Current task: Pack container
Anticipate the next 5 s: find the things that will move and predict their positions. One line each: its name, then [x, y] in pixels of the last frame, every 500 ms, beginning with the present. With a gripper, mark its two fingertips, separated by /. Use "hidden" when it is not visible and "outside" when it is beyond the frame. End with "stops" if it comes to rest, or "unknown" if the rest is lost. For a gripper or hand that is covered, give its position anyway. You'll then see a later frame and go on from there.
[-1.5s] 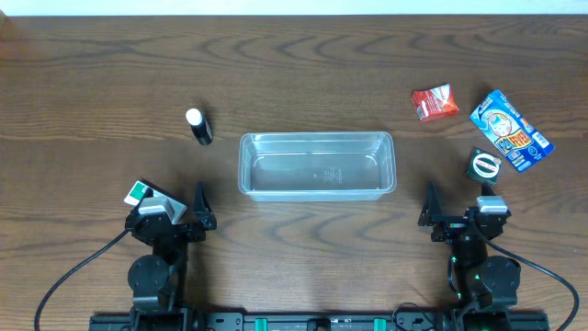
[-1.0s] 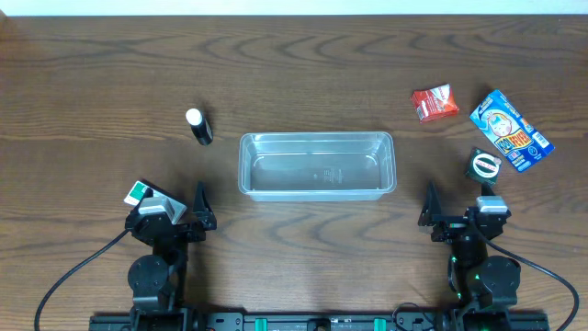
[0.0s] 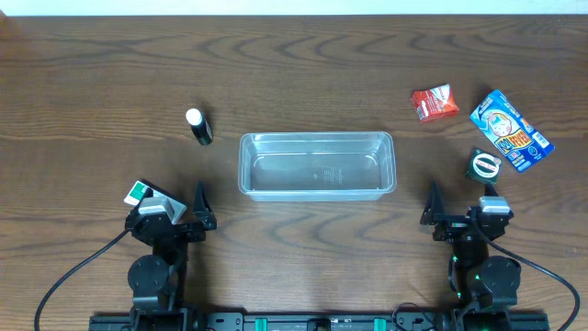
blue printed box: [512, 131] [512, 131] [512, 131] [512, 131] [512, 131] [512, 131] [510, 134] [521, 72] [459, 90] [377, 131] [343, 146]
robot's right gripper: [436, 182]/[486, 185] [442, 177]/[493, 180] [472, 127]/[531, 135] [483, 89]/[536, 98] [513, 100]/[564, 107] [496, 121]/[536, 121] [512, 124]/[512, 124] [535, 73]/[535, 73] [391, 82]/[391, 82] [340, 132]/[340, 132] [334, 142]/[334, 142]

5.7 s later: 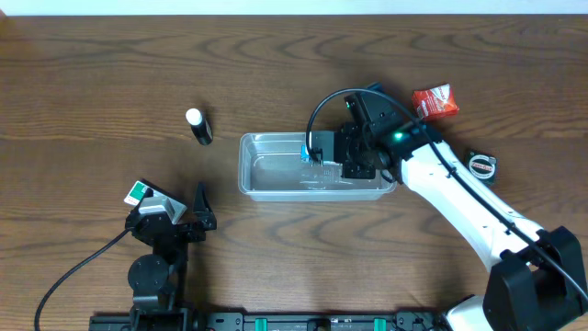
blue printed box: [344, 155] [343, 158] [344, 157] hidden hidden hidden hidden hidden [340, 171] stops
robot's right gripper: [337, 154]/[337, 154] [336, 157]/[336, 157] [337, 158]/[337, 158] [333, 161]/[333, 161] [336, 161]/[336, 160] [335, 164]/[337, 150] [334, 157]/[337, 143] [326, 172]/[328, 159] [323, 161]/[326, 148] [309, 178]/[325, 134] [320, 130]/[360, 99]

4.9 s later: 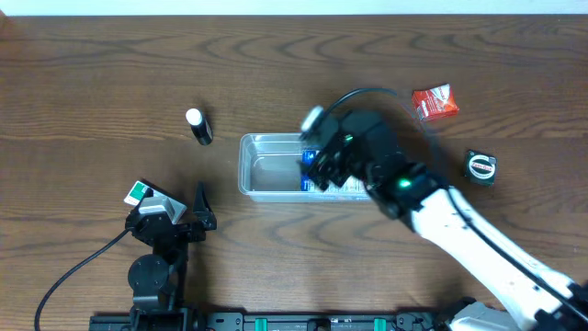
robot's right gripper: [302, 155]/[334, 118] [434, 103]/[479, 113] [464, 123]/[507, 145] [459, 105]/[500, 122] [435, 96]/[475, 101] [417, 89]/[453, 102] [425, 98]/[449, 129] [434, 79]/[451, 115] [431, 77]/[450, 110] [421, 87]/[447, 107] [424, 120]/[449, 131]

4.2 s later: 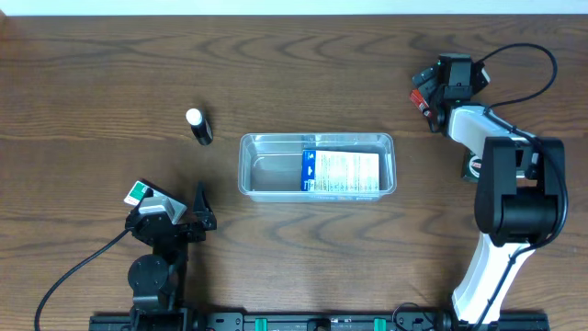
small red packet: [432, 102] [433, 103] [434, 103] [435, 104] [435, 104] [435, 104] [433, 103] [411, 77] [324, 112] [297, 136] [288, 154]
robot's right gripper: [430, 74]/[451, 105] [418, 102]/[447, 119] [428, 101]/[458, 111] [426, 89]/[465, 91] [419, 92]/[457, 91] [421, 98]/[448, 97] [425, 99]/[446, 100] [411, 63]/[434, 63] [307, 107]/[326, 101] [263, 146]/[287, 135] [265, 155]/[289, 149]

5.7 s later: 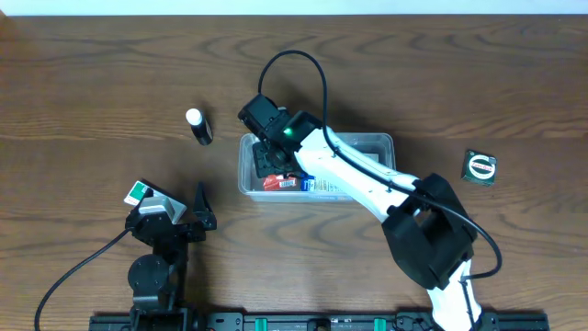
small red packet: [279, 173] [270, 173] stops
robot's right gripper: [263, 165]/[288, 161] [255, 165]/[282, 164] [252, 165]/[281, 165] [252, 167]/[281, 168] [254, 169]/[285, 170] [260, 165]/[291, 166] [271, 150]/[305, 147] [431, 100]/[474, 116] [482, 129]/[522, 155] [467, 141]/[508, 158] [461, 155]/[497, 169]

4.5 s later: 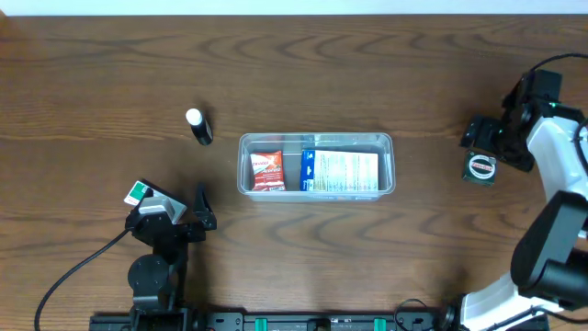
dark green box with white ring: [480, 168] [480, 168] [480, 168] [480, 168] [469, 165] [458, 161] [447, 115] [371, 111] [297, 143] [274, 162] [267, 167]
robot's right gripper: [466, 142]/[507, 159] [461, 155]/[497, 170] [458, 163]/[497, 179] [460, 160]/[494, 174] [465, 160]/[488, 170] [452, 154]/[471, 165] [446, 107]/[460, 116] [361, 106]/[378, 108] [277, 146]/[300, 143] [266, 158]/[290, 156] [257, 165]/[281, 161]

